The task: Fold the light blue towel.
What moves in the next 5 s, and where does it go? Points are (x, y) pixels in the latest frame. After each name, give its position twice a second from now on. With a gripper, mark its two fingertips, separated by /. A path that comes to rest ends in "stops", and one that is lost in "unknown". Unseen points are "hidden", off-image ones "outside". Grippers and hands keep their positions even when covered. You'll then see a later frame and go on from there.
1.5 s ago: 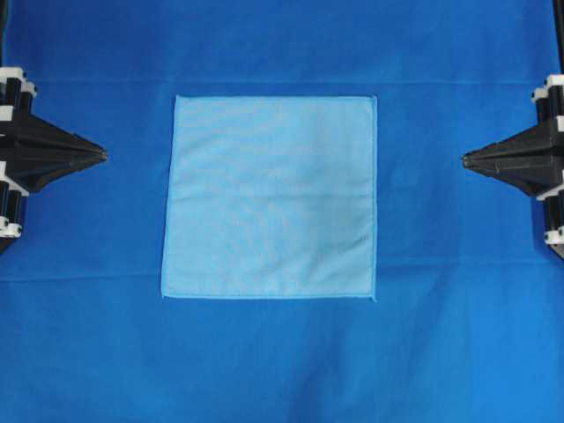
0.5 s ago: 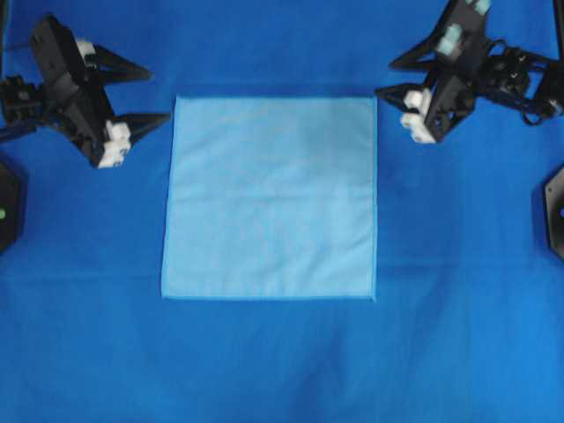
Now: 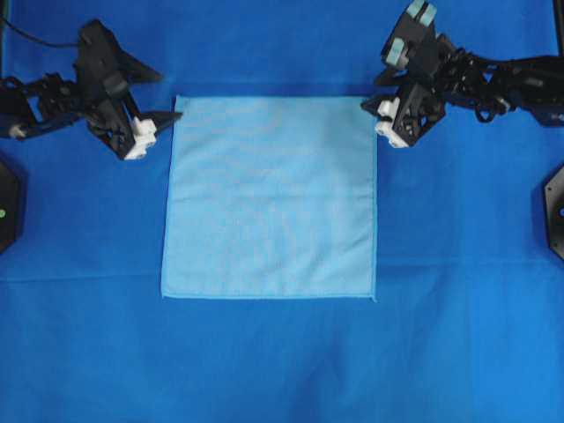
light blue towel: (271, 197) (271, 194) (271, 191) (271, 199) (271, 215) (271, 231) (271, 238) (271, 240) stops
robot's left gripper: (162, 72)/(185, 117) (168, 73)/(189, 111) (178, 93)/(180, 99) (178, 85)/(181, 91) (177, 154)/(178, 161) (166, 235)/(166, 242) (163, 271)/(162, 278) (170, 256)/(163, 298) (180, 205)/(174, 255) (185, 166)/(186, 213) (183, 169)/(186, 206)
robot's right gripper: (357, 111)/(379, 72) (362, 110)/(380, 79) (365, 99)/(373, 86) (366, 89)/(374, 76) (363, 142)/(369, 127) (371, 235)/(374, 219) (374, 269)/(377, 252) (361, 287)/(368, 238) (353, 242)/(363, 196) (356, 208)/(370, 165) (361, 209)/(376, 167)

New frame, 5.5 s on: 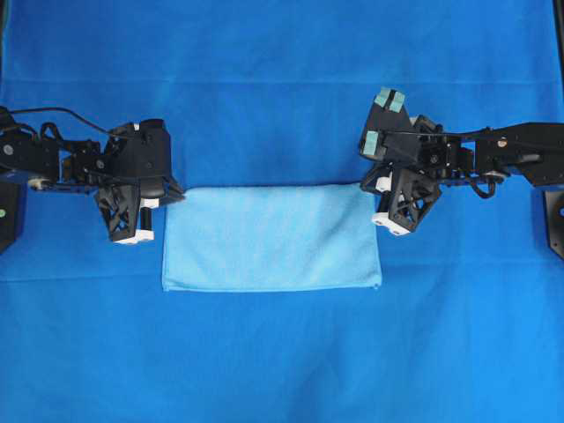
light blue towel: (271, 238) (264, 222) (271, 182) (285, 186) (299, 182) (333, 178) (400, 176) (355, 179) (328, 183) (319, 184) (311, 185)
robot's left gripper: (180, 189)/(180, 197) (173, 178)/(173, 186) (167, 165)/(167, 174) (200, 221)/(199, 230) (297, 279)/(294, 289) (336, 280)/(333, 289) (409, 284)/(407, 294) (336, 274)/(335, 282) (294, 275)/(292, 283) (296, 260)/(286, 313) (254, 239)/(242, 297)
robot's right gripper: (358, 192)/(363, 178) (361, 181)/(366, 167) (374, 162)/(379, 146) (367, 103)/(374, 88) (316, 50)/(324, 34) (341, 47)/(349, 31) (405, 54)/(414, 38) (331, 61)/(338, 46) (300, 67)/(307, 53) (289, 89)/(308, 40) (304, 88)/(323, 38)

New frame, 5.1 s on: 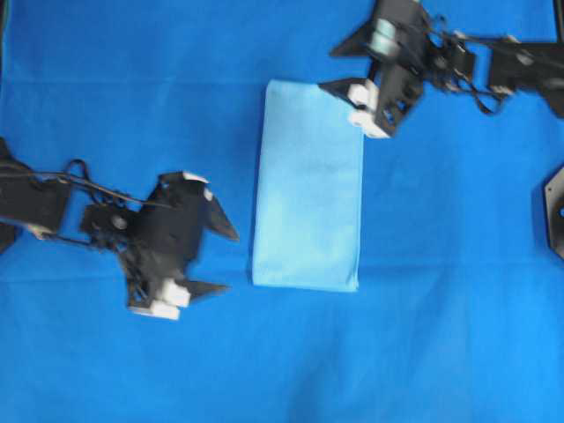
light blue towel: (309, 185) (309, 185) (309, 185) (309, 185) (309, 185) (310, 183) (311, 177) (311, 169) (311, 173) (310, 197) (309, 211)
robot's left gripper: (245, 234)/(233, 293) (187, 149)/(184, 207) (183, 145)/(182, 200) (244, 86)/(256, 134) (269, 66)/(286, 107) (270, 63)/(285, 95) (275, 84)/(277, 91) (274, 56)/(277, 64) (280, 68)/(282, 76) (262, 159)/(262, 168) (258, 229)/(257, 238)
robot's right gripper: (313, 93)/(332, 42) (382, 146)/(394, 93) (390, 158)/(400, 106) (363, 113)/(385, 70) (347, 106)/(369, 66) (342, 100)/(362, 66) (351, 94)/(359, 81) (357, 74)/(365, 61) (364, 83)/(372, 68) (364, 158)/(370, 142) (365, 214)/(370, 198)

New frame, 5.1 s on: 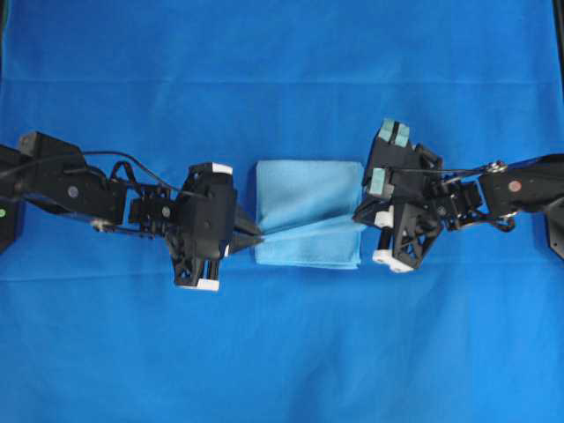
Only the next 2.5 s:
robot's left gripper: (257, 238)/(256, 246) (262, 245)/(260, 254) (272, 223)/(263, 277) (237, 197)/(227, 257) (152, 165)/(141, 230) (94, 160)/(85, 222)
robot's right gripper: (361, 224)/(366, 208) (357, 233)/(363, 210) (357, 250)/(369, 203) (367, 241)/(375, 186) (435, 214)/(438, 152) (476, 207)/(478, 150)

